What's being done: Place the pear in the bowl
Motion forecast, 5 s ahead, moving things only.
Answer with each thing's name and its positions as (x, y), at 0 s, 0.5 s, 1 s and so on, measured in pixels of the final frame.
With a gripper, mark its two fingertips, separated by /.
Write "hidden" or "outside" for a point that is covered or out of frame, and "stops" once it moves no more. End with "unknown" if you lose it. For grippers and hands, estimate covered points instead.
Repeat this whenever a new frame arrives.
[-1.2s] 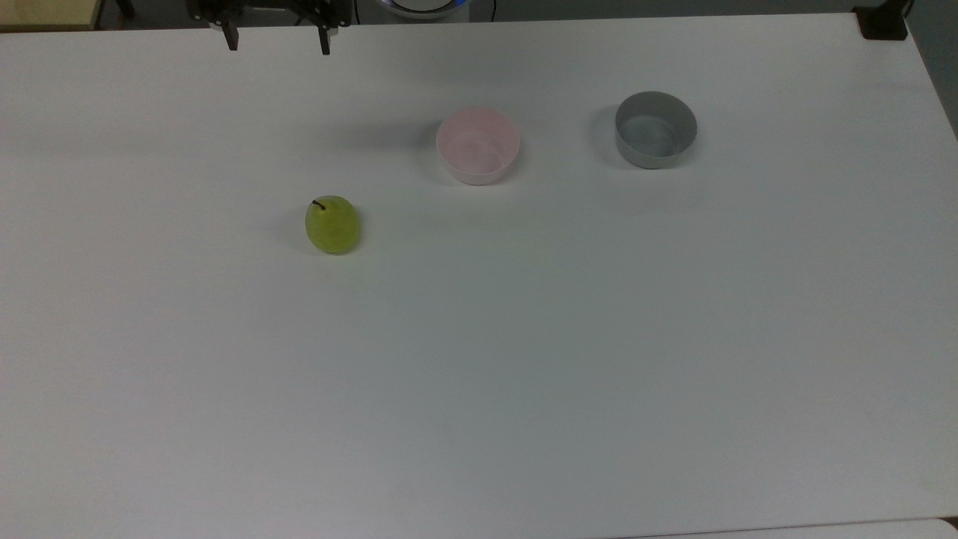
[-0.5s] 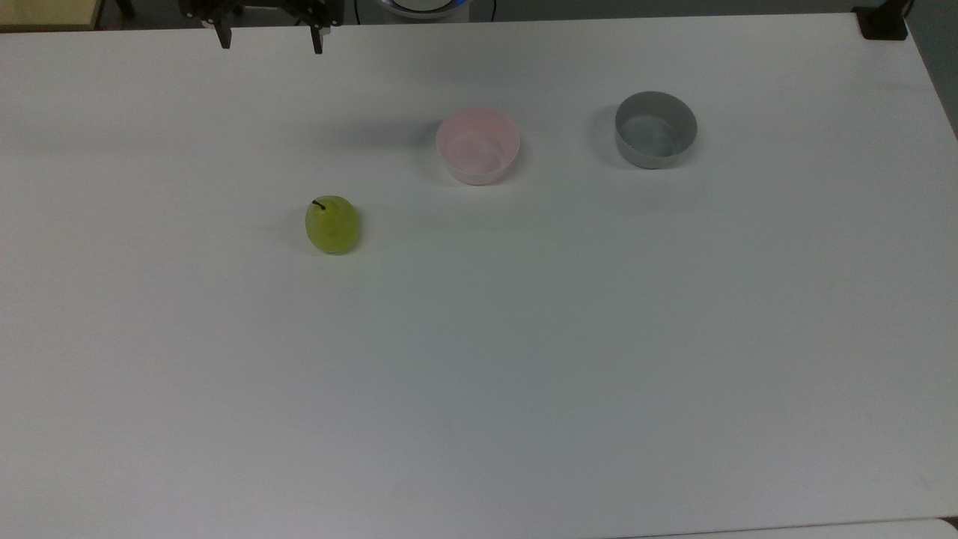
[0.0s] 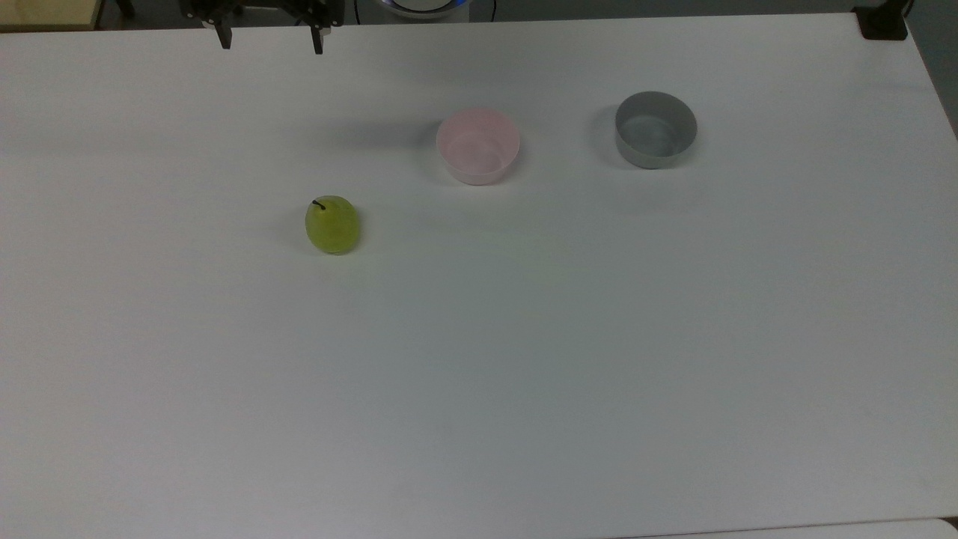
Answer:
green pear: (332, 225) (332, 225) (332, 225) (332, 225) (336, 225) (337, 225) (320, 201) (344, 158) (422, 109) (488, 94) (494, 116)
gripper: (236, 47)/(317, 52) (231, 74)/(312, 80) (250, 148)/(323, 148) (304, 203)/(369, 197) (309, 217)/(371, 211) (316, 218)/(363, 213) (298, 203)/(349, 200) (290, 151)/(346, 148) (406, 95)/(460, 85) (463, 88)/(513, 76) (474, 122)/(517, 110)

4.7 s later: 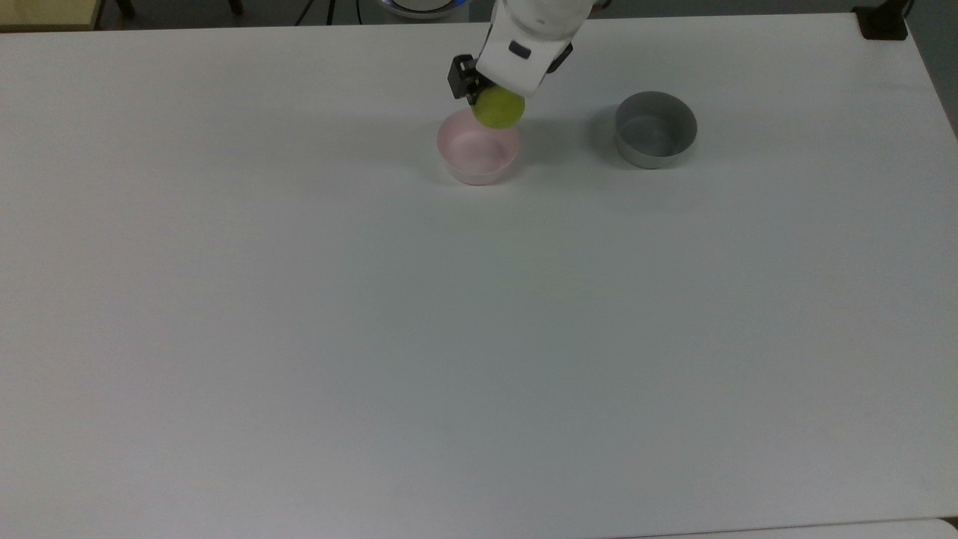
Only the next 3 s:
green pear: (498, 100) (490, 127) (482, 151) (476, 162) stops
gripper: (475, 99)/(521, 87) (469, 131)/(511, 119) (466, 136)/(507, 124) (460, 138)/(514, 122) (455, 127)/(514, 112) (379, 84)/(453, 76) (291, 63)/(368, 62)

